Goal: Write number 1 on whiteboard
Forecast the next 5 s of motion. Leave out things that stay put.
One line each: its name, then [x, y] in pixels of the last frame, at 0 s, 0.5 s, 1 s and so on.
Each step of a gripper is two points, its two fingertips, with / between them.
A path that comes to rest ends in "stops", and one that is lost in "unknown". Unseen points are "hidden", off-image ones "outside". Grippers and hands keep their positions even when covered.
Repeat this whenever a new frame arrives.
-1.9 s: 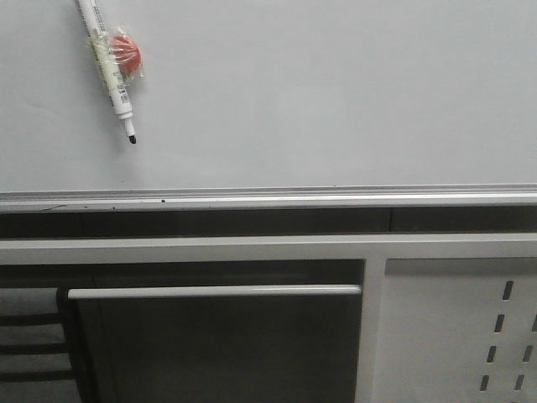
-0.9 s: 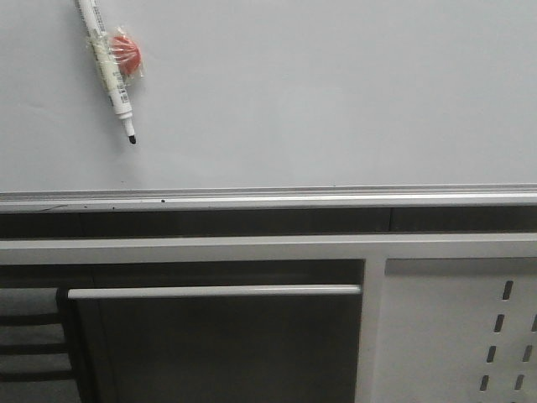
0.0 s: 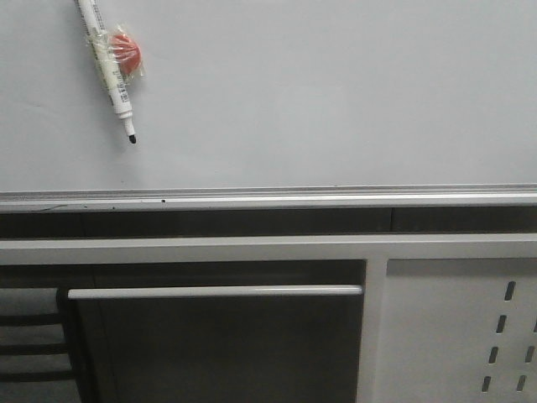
white marker with taped red magnet: [108, 57] [108, 57] [108, 57] [110, 58] [111, 58] [121, 48] [227, 87] [299, 135] [302, 146] [315, 127] [347, 80]
left gripper: outside outside outside outside outside [136, 58]/[117, 51] [245, 109]/[221, 98] [316, 169]/[288, 154] [319, 183]/[290, 167] [318, 183]/[289, 167] outside
right gripper: outside outside outside outside outside outside [519, 13]/[535, 13] [427, 13]/[451, 5] [329, 27]/[359, 24] [291, 40]/[324, 49] outside

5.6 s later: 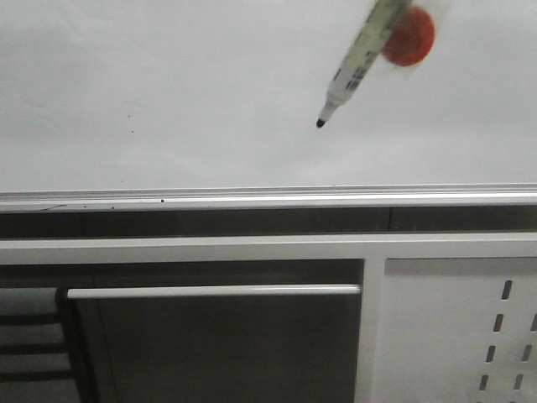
white marker with taped red magnet: [385, 23] [414, 10] [427, 6] [374, 35] [364, 61] [342, 63] [286, 58] [229, 63] [203, 60] [192, 56] [190, 53]
left gripper: outside outside outside outside outside outside [222, 42]/[193, 56] [220, 52]/[193, 56] [215, 65]/[188, 65] [213, 85]/[186, 80] [213, 95]/[187, 87]

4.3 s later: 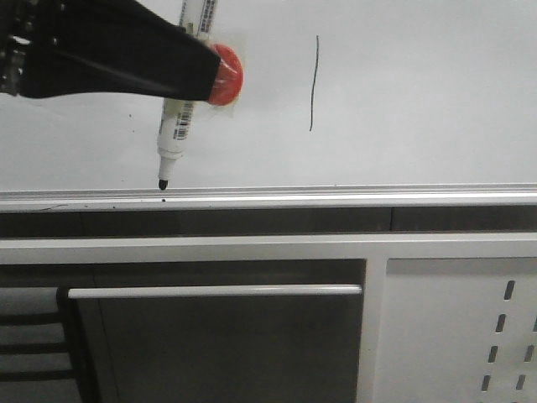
white marker with taped red magnet: [193, 58] [190, 53] [190, 53] [131, 32] [80, 16] [50, 6] [51, 2] [73, 5] [67, 4] [36, 2] [6, 0]
left gripper: [213, 78]/[186, 75] [212, 95]/[186, 87] [215, 95]/[188, 86] [157, 68]/[131, 63] [106, 48]/[83, 45] [74, 33]/[53, 31] [75, 22]/[53, 20] [96, 26]/[75, 24] [96, 25]/[75, 23] outside outside

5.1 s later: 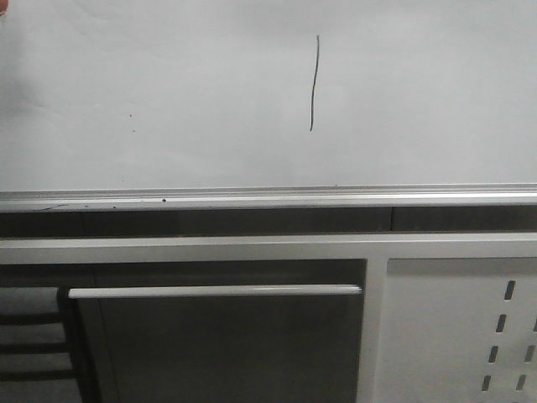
white marker with taped red magnet: [0, 0] [19, 0] [33, 0] [42, 0] [52, 0] [56, 3] [57, 7] [59, 11] [59, 11] [55, 6] [64, 51]
left gripper: outside [50, 8]/[29, 7] [56, 10]/[34, 9] [66, 14]/[43, 13] [75, 18]/[52, 17] [79, 23]/[57, 22] [80, 29]/[58, 27] [81, 35]/[60, 32] [81, 35]/[60, 32] [77, 29]/[57, 27] [88, 23]/[47, 27]

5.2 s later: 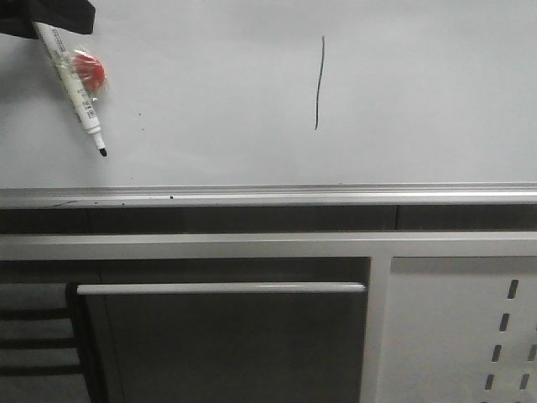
left gripper: [92, 21]/[44, 27] [89, 21]/[44, 27] [69, 23]/[46, 27] [75, 21]/[40, 19] [68, 18]/[34, 8] outside outside outside outside outside outside

